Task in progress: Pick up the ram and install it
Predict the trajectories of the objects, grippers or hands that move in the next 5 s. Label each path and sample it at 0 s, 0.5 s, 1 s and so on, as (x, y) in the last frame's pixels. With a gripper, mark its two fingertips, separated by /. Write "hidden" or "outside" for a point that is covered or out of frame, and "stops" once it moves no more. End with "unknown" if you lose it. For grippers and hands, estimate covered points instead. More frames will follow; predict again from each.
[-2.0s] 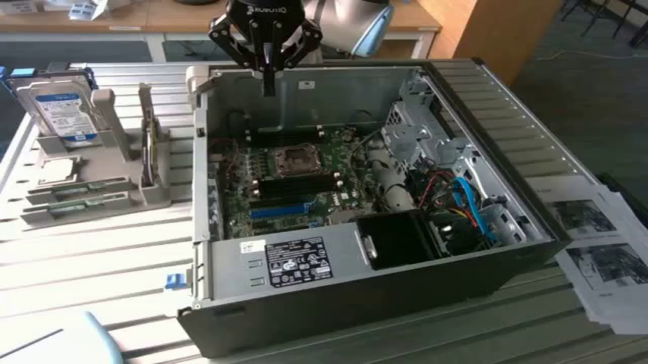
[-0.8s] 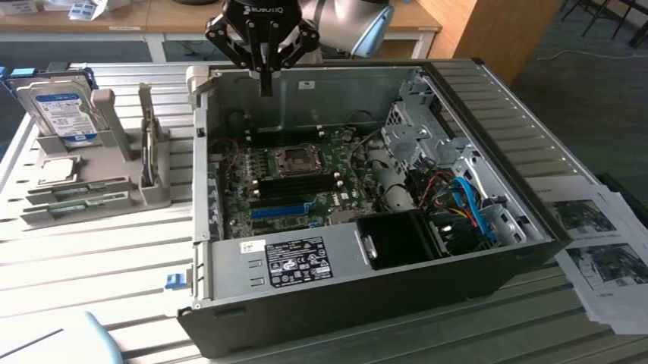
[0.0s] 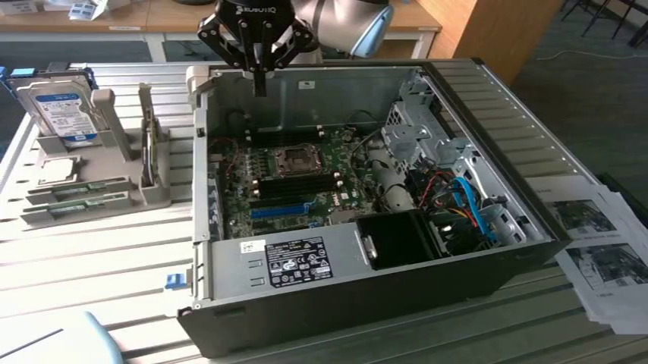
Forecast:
black robot gripper: (258, 95)/(263, 95) (252, 96)/(258, 96) (248, 96)/(254, 96) (244, 96)/(250, 96) (238, 96)/(244, 96) (231, 96)/(238, 96) (225, 97)/(231, 97) (215, 97)/(221, 97) (206, 98)/(212, 98) (196, 99)/(203, 99) (185, 100)/(192, 99)

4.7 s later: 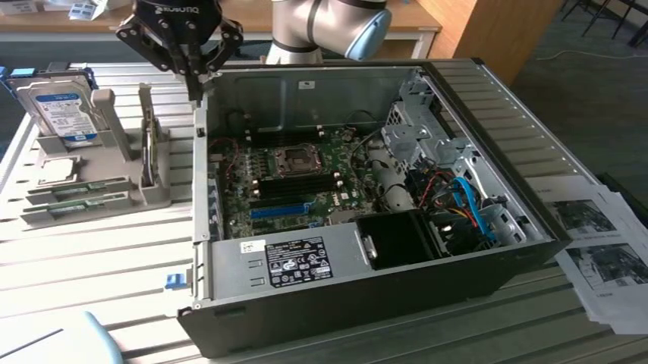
black robot gripper: (192, 99)/(199, 99) (180, 100)/(187, 100) (168, 101)/(176, 100) (158, 102)/(165, 101) (147, 102)/(154, 101) (136, 103)/(144, 102) (126, 103)/(134, 102) (114, 104)/(122, 103) (102, 105)/(111, 104) (92, 105)/(100, 104) (78, 106)/(88, 105)

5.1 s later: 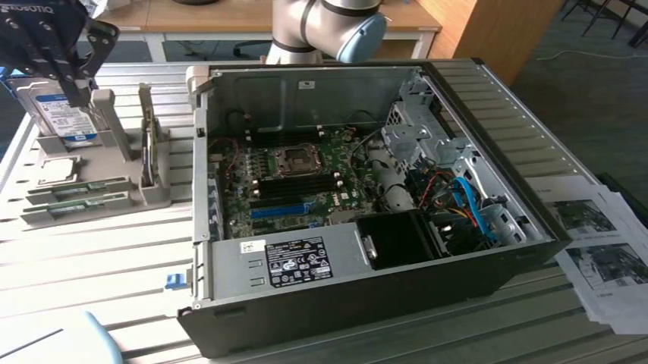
black robot gripper: (75, 106)/(85, 105) (64, 107)/(74, 106) (52, 108)/(61, 107) (39, 108)/(50, 107) (30, 108)/(41, 107) (26, 109)/(35, 108) stops

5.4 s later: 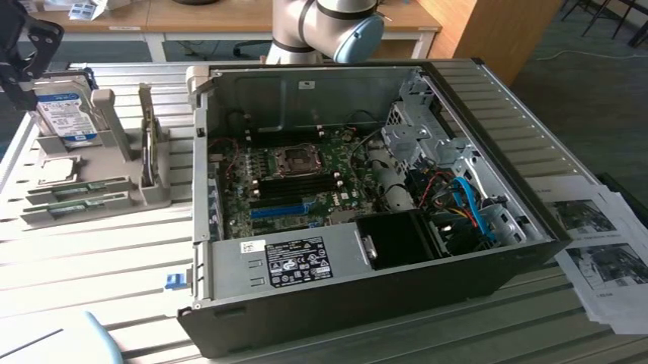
black robot gripper: (23, 109)/(32, 108) (24, 107)/(33, 106) (25, 105)/(34, 104) (26, 103)/(36, 102) (30, 100)/(39, 99) (33, 97)/(42, 96) (35, 94)/(45, 93) stops

